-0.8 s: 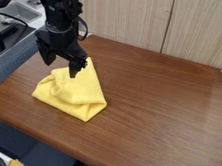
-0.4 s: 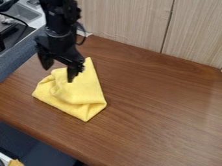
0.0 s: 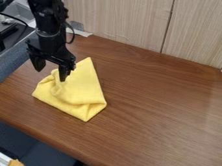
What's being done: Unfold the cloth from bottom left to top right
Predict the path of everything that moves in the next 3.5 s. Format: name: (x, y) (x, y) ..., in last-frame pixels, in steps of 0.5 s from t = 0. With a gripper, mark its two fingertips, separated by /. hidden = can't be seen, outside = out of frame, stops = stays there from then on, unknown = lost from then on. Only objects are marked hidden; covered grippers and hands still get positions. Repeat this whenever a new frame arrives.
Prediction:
yellow cloth: (74, 90) (74, 90) (75, 90) (75, 88) (77, 87) (80, 85) (82, 84) (82, 84)
black robot gripper: (38, 71)/(62, 81) (50, 76)/(65, 83) (61, 74)/(70, 78) (71, 62)/(77, 65) (85, 57)/(90, 59) (102, 62)/(107, 65) (105, 62)/(113, 65) (97, 61)/(116, 66)

